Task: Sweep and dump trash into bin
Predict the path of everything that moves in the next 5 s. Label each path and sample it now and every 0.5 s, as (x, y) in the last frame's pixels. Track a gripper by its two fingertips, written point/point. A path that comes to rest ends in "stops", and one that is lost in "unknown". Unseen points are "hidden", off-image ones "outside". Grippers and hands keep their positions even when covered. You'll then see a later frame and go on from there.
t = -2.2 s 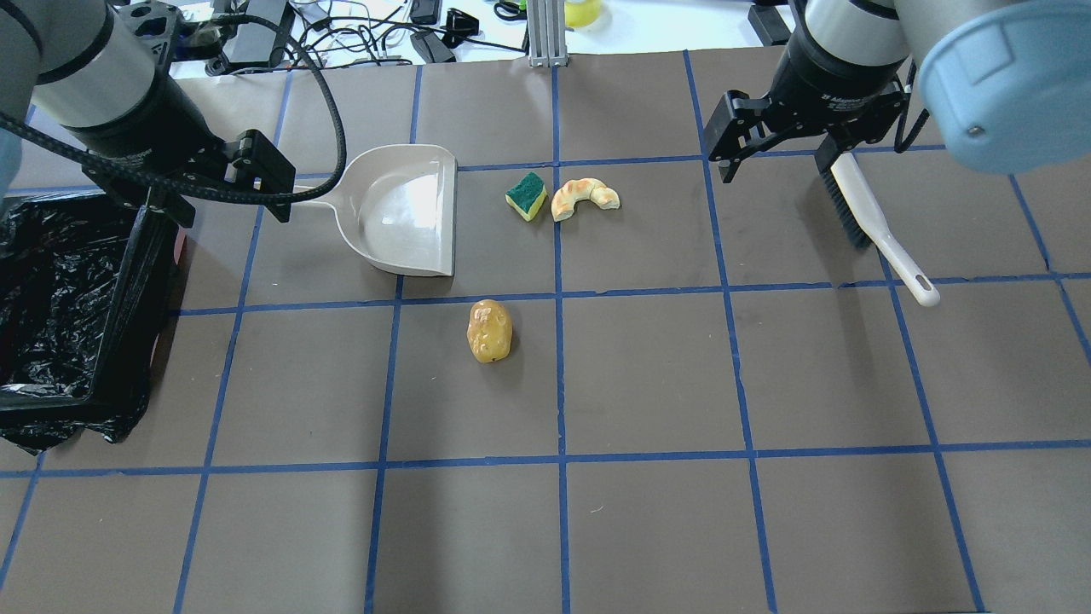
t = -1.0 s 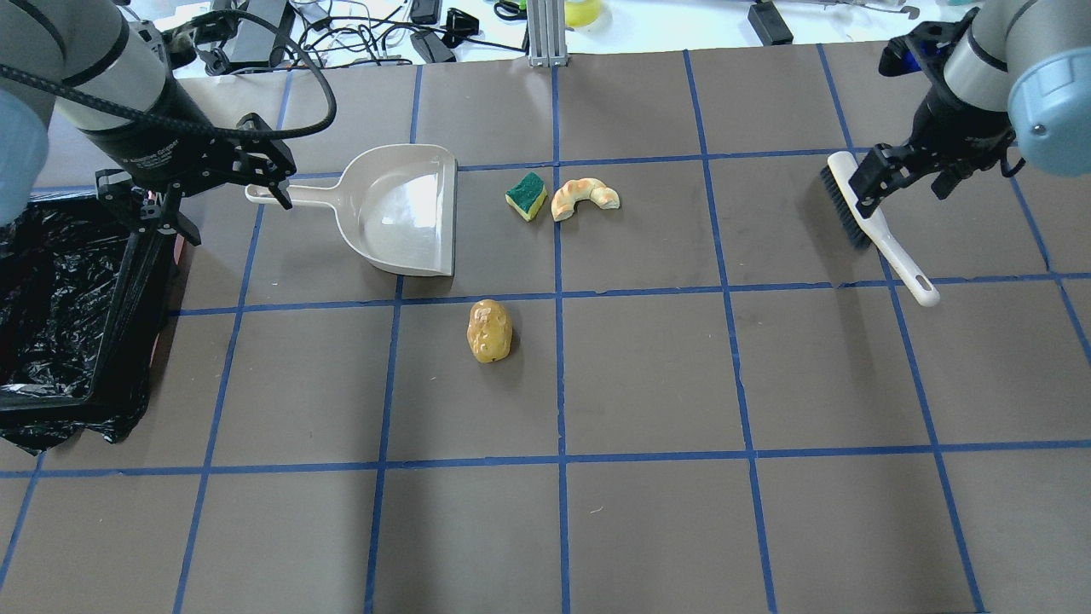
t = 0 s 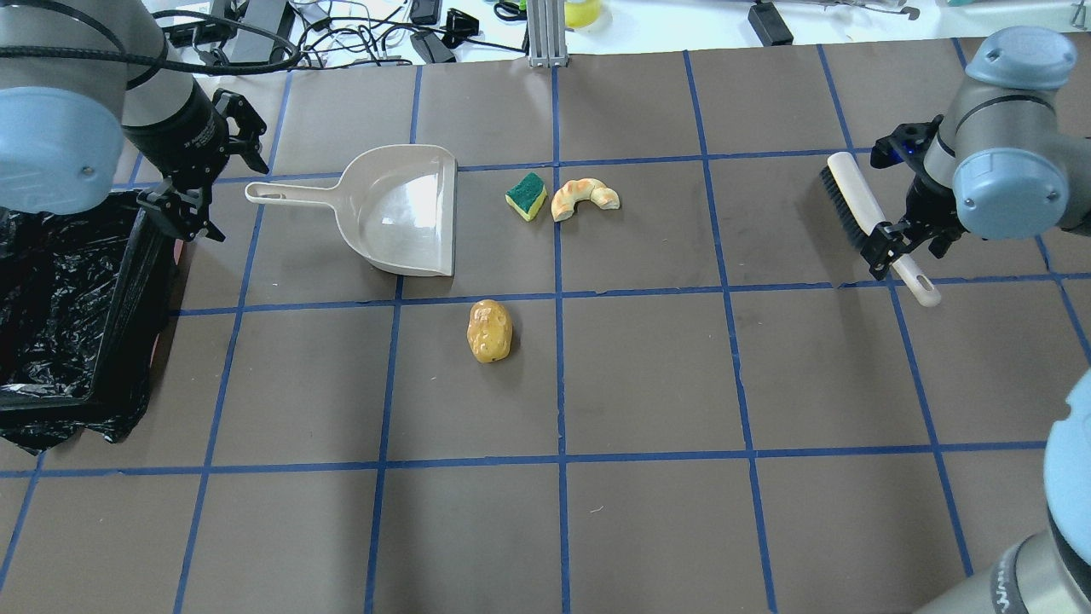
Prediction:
white hand brush: (871, 220) (869, 221) (862, 218) (844, 201) (777, 192) (674, 198) (626, 206) (608, 212) (572, 209) (533, 205) (494, 203)
green and yellow sponge: (527, 196) (527, 196) (527, 196) (527, 196) (527, 196) (527, 196) (527, 196) (527, 196) (506, 199) (473, 207) hidden
croissant: (585, 198) (585, 198) (585, 198) (585, 198) (585, 198) (585, 198) (585, 198) (577, 198) (545, 199) (507, 201) hidden
robot's left gripper: (222, 230)/(255, 169) (258, 213)/(276, 156) (275, 201)/(289, 147) (286, 198)/(298, 149) (293, 208)/(304, 160) (297, 211)/(306, 169) (300, 192)/(304, 174) (286, 190)/(289, 172) (289, 191)/(292, 174) (302, 194)/(303, 176) (303, 195)/(304, 177)
robot's right gripper: (879, 280)/(932, 261) (884, 287)/(923, 273) (895, 289)/(912, 283) (872, 269)/(891, 265) (770, 256)/(790, 255) (668, 265)/(688, 266) (621, 274)/(639, 276) (607, 284)/(625, 286) (572, 279)/(589, 280) (522, 272)/(539, 274) (469, 269)/(487, 271)

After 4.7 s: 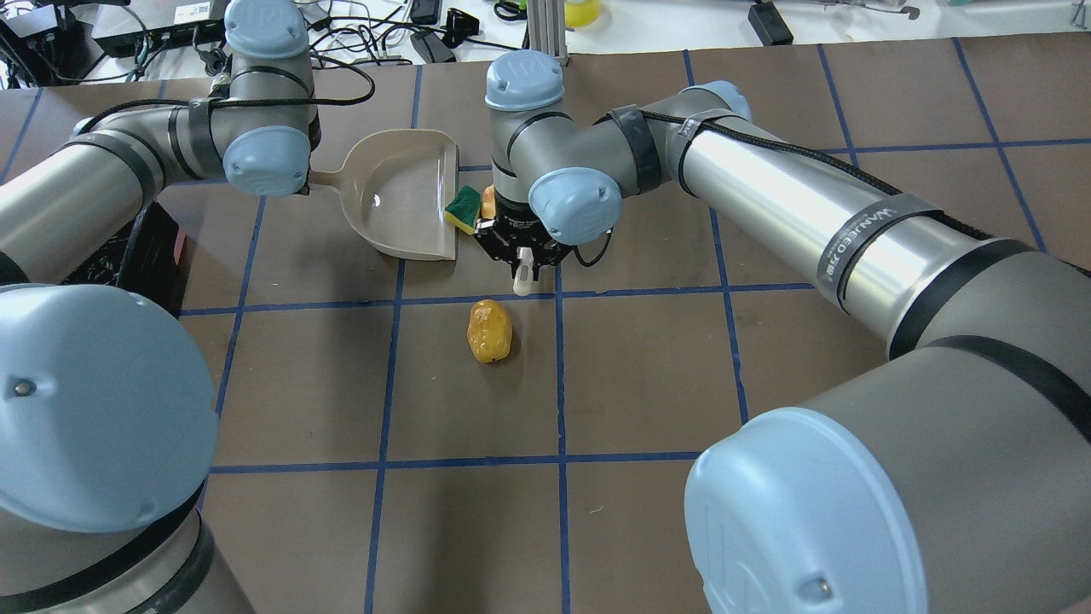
beige dustpan: (390, 191) (390, 191) (390, 191) (390, 191) (390, 191) (387, 222) (383, 258) (379, 294) (382, 309) stops
white hand brush: (522, 205) (481, 202) (441, 198) (440, 193) (467, 185) (502, 240) (538, 303) (573, 367) (550, 391) (520, 392) (481, 373)
green and yellow sponge: (462, 210) hidden hidden (395, 227) (400, 228) (395, 261) (389, 298) (383, 334) (387, 350) stops
croissant: (496, 201) hidden hidden hidden (426, 208) (423, 241) (419, 277) (415, 314) (419, 328) (423, 330) (410, 322)
robot's left gripper: (302, 194)/(304, 176) (303, 195)/(305, 177) (304, 195)/(306, 177) (305, 195)/(306, 178) (305, 196)/(307, 178) (296, 204)/(299, 186) (286, 243)/(290, 224) (283, 293)/(286, 274) (287, 316)/(290, 296) stops
robot's right gripper: (503, 272)/(521, 274) (456, 268)/(473, 270) (417, 264)/(435, 268) (422, 261)/(440, 264) (482, 248)/(501, 247) (570, 263)/(591, 261) (619, 362)/(641, 362) (586, 438)/(609, 440) (550, 469)/(572, 471) (527, 465)/(548, 468) (483, 445)/(503, 449)

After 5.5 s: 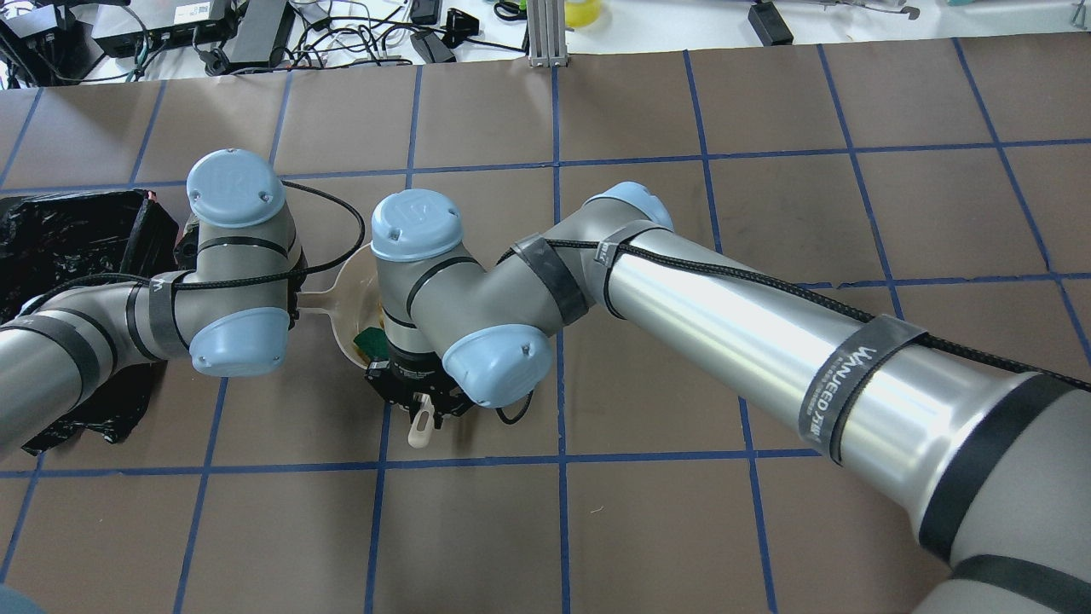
beige dustpan: (387, 310) (387, 309) (385, 303) (377, 284) (365, 254) (345, 226) (219, 246) (94, 265) (41, 287) (9, 290) (4, 269)
white hand brush: (436, 348) (422, 336) (438, 322) (525, 284) (664, 224) (797, 168) (835, 185) (873, 202) stops
green and yellow sponge: (377, 346) hidden (377, 339) (369, 325) (356, 298) (334, 274) (200, 290) (66, 307) (7, 321) hidden hidden
croissant: (389, 310) hidden (382, 298) (376, 284) (364, 257) (345, 233) (218, 251) (90, 269) (26, 287) hidden hidden
yellow-brown potato: hidden hidden (402, 280) (395, 261) (382, 226) (362, 194) (239, 208) (115, 223) (58, 245) (14, 260) (8, 247)
robot's left gripper: (293, 318)/(295, 297) (293, 317)/(295, 297) (292, 309)/(294, 289) (293, 306)/(295, 286) (297, 281)/(299, 261) (233, 244)/(237, 222) (96, 239)/(103, 217) outside outside outside outside
robot's right gripper: (421, 417)/(441, 421) (393, 400)/(413, 405) (424, 400)/(443, 403) (503, 353)/(523, 354) (648, 279)/(668, 279) (806, 236)/(826, 235) (889, 237)/(908, 235) (894, 268)/(913, 266) (895, 268)/(914, 267) (882, 264)/(929, 260) (877, 246)/(942, 241)

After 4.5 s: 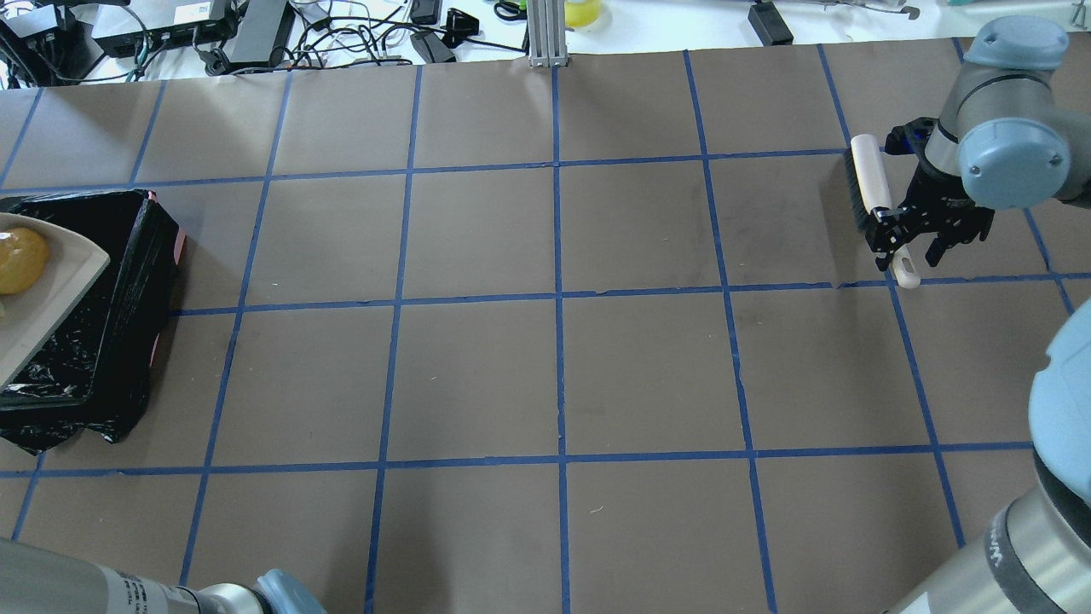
beige dustpan: (7, 290) (4, 268) (5, 249) (8, 234) (8, 219) (6, 205) (4, 191) (4, 179) (11, 169) (24, 158) (96, 172)
green and yellow sponge: hidden hidden hidden hidden hidden hidden hidden (28, 254) (44, 256) (56, 258) (56, 258)
yellow-brown potato: (12, 261) (8, 246) (21, 256) (45, 281) (56, 296) stops
robot's right gripper: (882, 264)/(929, 260) (877, 244)/(942, 239) (890, 178)/(963, 169) (861, 141)/(948, 130) (753, 154)/(843, 147) (724, 153)/(812, 150) (721, 145)/(808, 142) (720, 153)/(807, 150) stops

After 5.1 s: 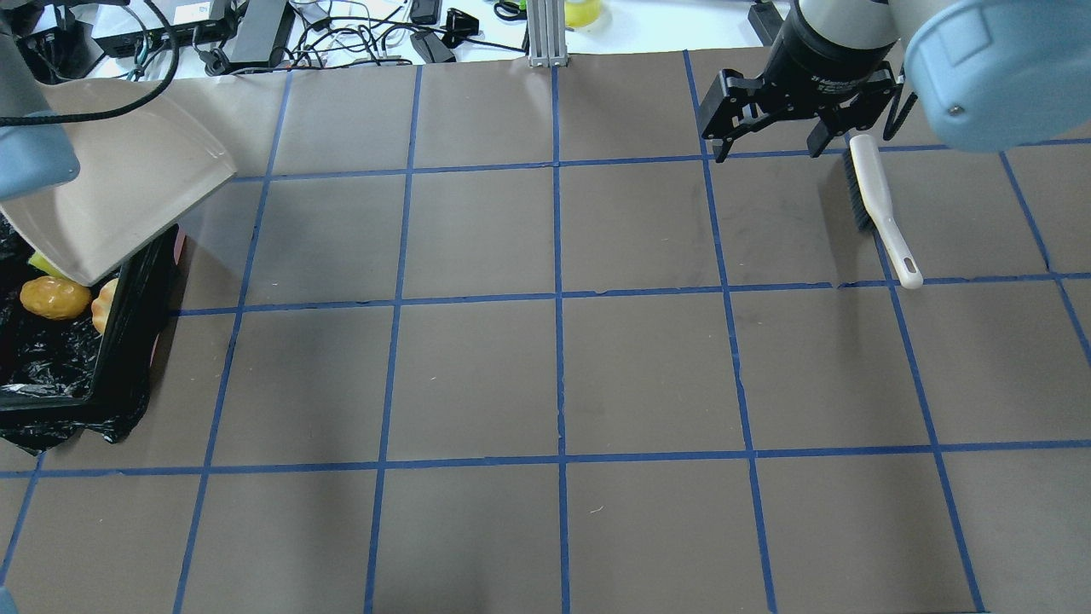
beige dustpan: (107, 174) (209, 187) (307, 195) (346, 197) (370, 198) (378, 209) (382, 213) (381, 211) (377, 205) (374, 211) (372, 214)
robot's left gripper: outside/(8, 52) (114, 132)/(128, 111) (201, 176)/(208, 155) (251, 200)/(255, 180) (283, 211)/(285, 193) (290, 219)/(292, 201) (292, 222)/(294, 205) (292, 220)/(295, 203) (289, 211)/(292, 193) (289, 215)/(292, 198) (267, 218)/(274, 189)

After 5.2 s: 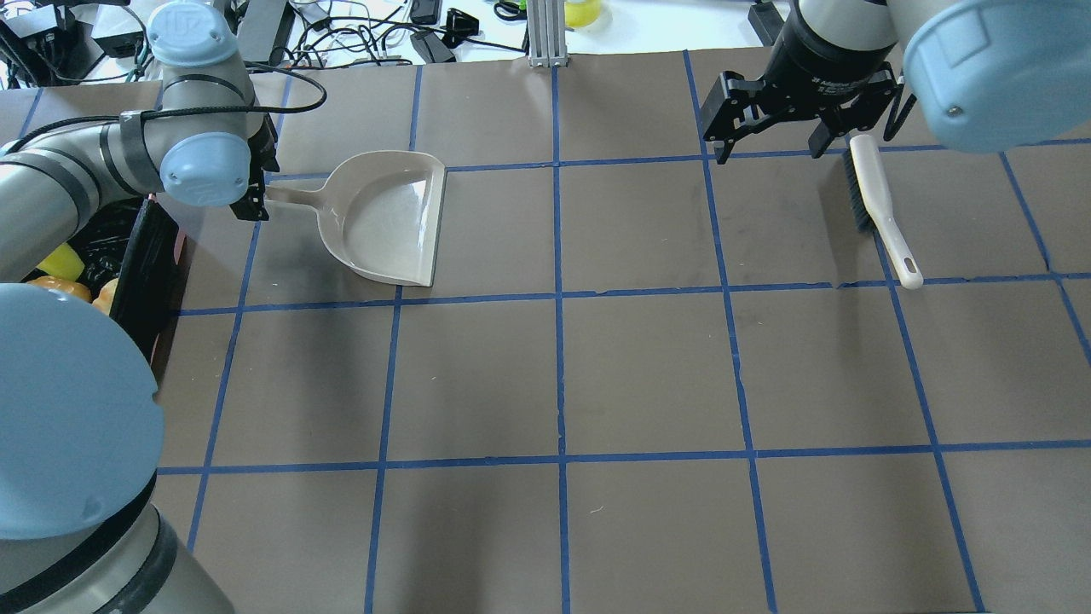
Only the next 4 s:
robot's left gripper: (262, 218)/(272, 175) (250, 188)/(273, 134) (238, 163)/(280, 108) (264, 162)/(327, 119) (311, 195)/(382, 162) (282, 202)/(364, 194) (255, 218)/(342, 223) stops

